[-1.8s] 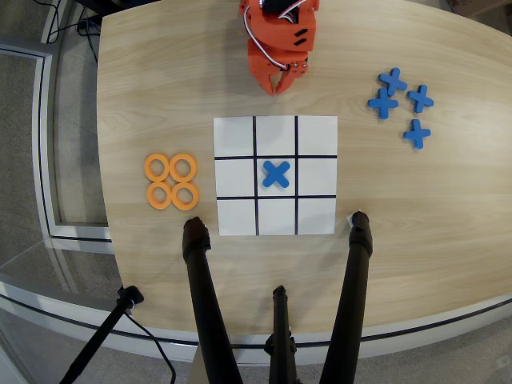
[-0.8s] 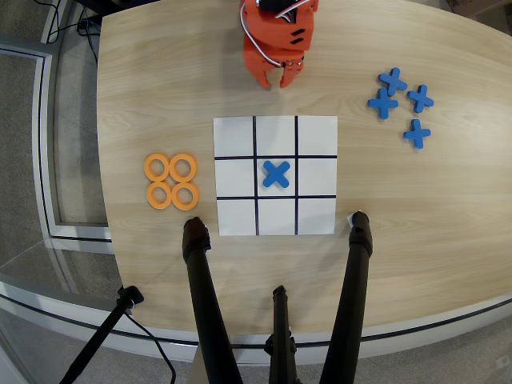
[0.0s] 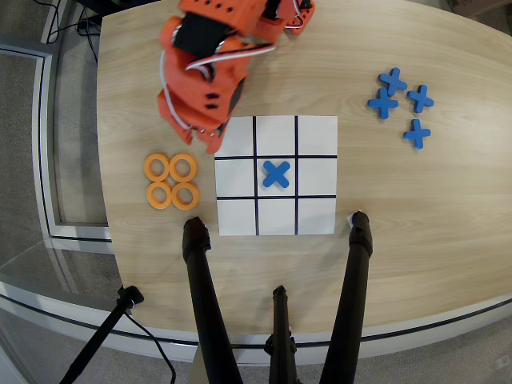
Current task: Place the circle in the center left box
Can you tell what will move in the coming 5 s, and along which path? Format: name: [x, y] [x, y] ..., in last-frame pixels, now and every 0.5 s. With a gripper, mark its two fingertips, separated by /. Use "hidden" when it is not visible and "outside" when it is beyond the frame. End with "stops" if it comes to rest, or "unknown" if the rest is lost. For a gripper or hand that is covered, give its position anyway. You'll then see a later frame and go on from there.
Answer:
orange ring: [183, 167] [183, 167] [183, 167] [183, 167] [182, 166] [180, 165] [188, 160] [258, 160] [311, 172] [318, 177] [318, 176]
gripper: [196, 143]/[207, 148] [178, 160]/[188, 166] [183, 167]/[192, 173] [187, 171]/[196, 176] [193, 164]/[201, 169] [195, 163]/[197, 164] [197, 159]/[199, 160] [262, 165]/[265, 167] [334, 169]/[337, 170] [323, 178]/[325, 179] [327, 175]/[330, 175]

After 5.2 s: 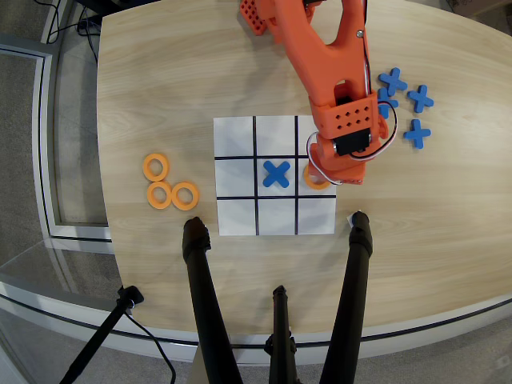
gripper: [328, 174]/[330, 174] [327, 180]/[333, 181] [318, 146]/[326, 147] [276, 114]/[283, 115] [275, 101]/[275, 101] [280, 96]/[280, 96] [272, 96]/[273, 96] [203, 50]/[203, 50] [202, 4]/[202, 4] stops

